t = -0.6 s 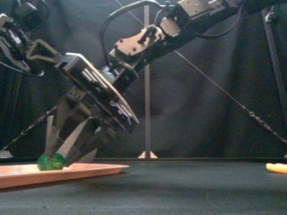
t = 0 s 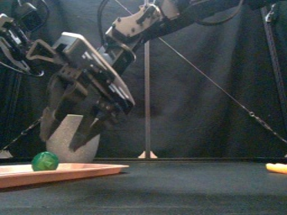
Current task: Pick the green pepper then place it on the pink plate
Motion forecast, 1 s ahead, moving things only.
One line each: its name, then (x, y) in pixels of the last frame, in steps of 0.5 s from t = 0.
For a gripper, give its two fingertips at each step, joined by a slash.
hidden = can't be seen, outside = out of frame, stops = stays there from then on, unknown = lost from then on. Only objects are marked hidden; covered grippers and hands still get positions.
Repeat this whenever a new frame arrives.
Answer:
right gripper: (44, 140)/(73, 150) (90, 91)/(100, 98) (115, 60)/(118, 70)

